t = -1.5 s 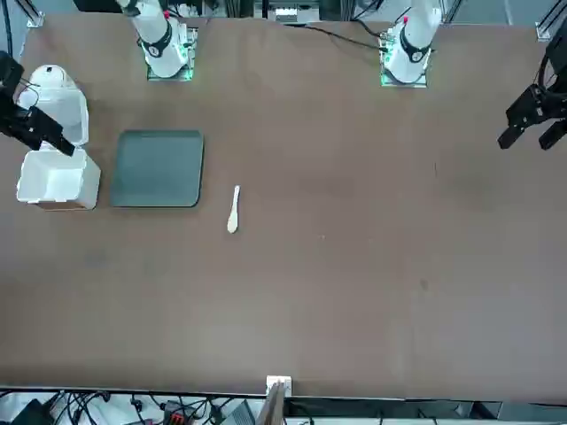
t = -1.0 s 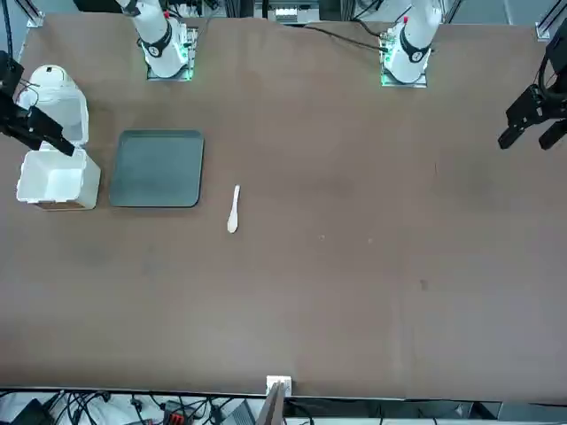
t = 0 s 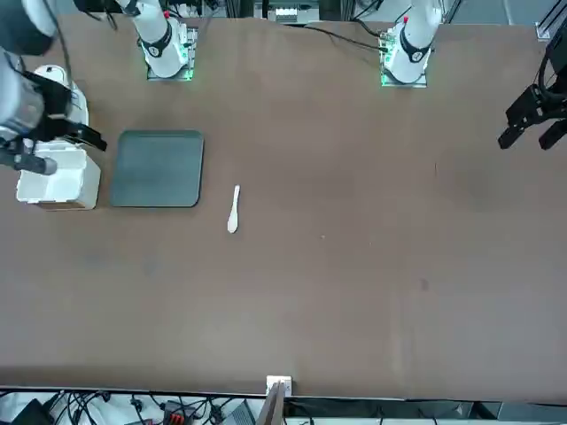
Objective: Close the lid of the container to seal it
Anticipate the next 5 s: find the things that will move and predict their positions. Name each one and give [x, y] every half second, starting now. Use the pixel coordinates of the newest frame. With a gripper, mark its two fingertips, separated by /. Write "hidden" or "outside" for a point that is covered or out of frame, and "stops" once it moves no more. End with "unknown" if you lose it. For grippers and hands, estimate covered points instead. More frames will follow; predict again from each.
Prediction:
left gripper: [105, 148]/[76, 142] [117, 143]/[93, 138] [129, 139]/[110, 135] [133, 140]/[117, 133] [119, 140]/[108, 131] [103, 138]/[97, 130] [94, 138]/[91, 129] [90, 138]/[88, 129] [87, 138]/[86, 129] [83, 137]/[83, 128] [81, 136]/[81, 129]

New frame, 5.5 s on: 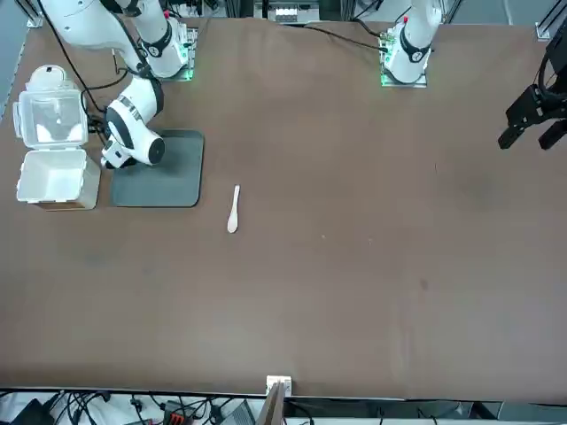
translucent white hinged lid: [51, 118] [52, 118] [52, 118] [52, 118] [52, 118] [51, 117] [48, 116] [43, 116] [35, 127] [37, 165] [42, 171]
left gripper: [79, 135]/[79, 130] [79, 135]/[79, 131] [78, 135]/[78, 132] [78, 135]/[78, 132] [77, 135]/[77, 132] [74, 135]/[74, 132] [71, 135]/[71, 132] [67, 136]/[67, 133] [62, 139]/[62, 135] [55, 146]/[55, 143] [49, 147]/[49, 143]

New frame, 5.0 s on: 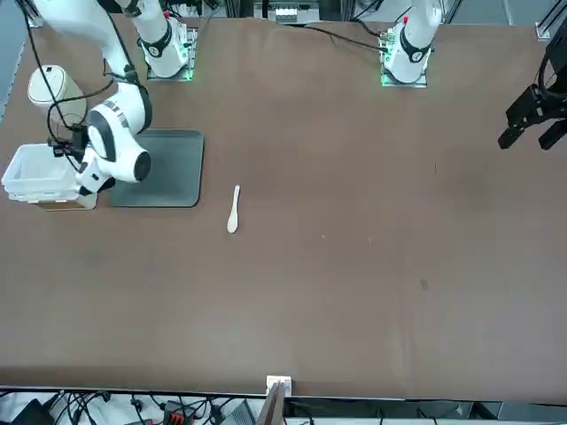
left gripper: [49, 147]/[49, 143] [58, 158]/[56, 154] [55, 163]/[53, 159] [43, 163]/[42, 158] [43, 167]/[43, 162] [46, 172]/[46, 166] [47, 175]/[47, 170] stops

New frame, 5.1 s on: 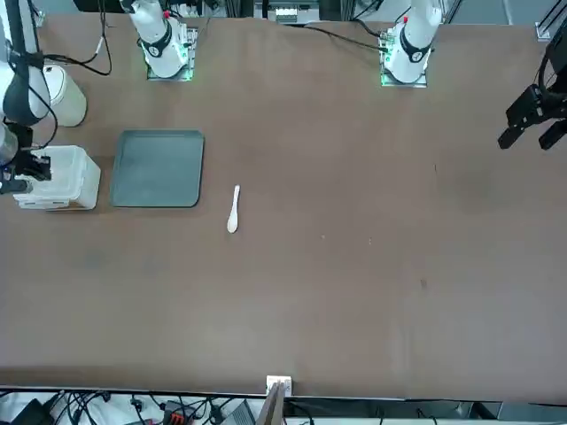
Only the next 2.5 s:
left gripper: [51, 174]/[50, 168] [49, 155]/[44, 154] [54, 144]/[47, 143] [64, 135]/[54, 135] [83, 135]/[66, 135] [87, 134]/[58, 135]

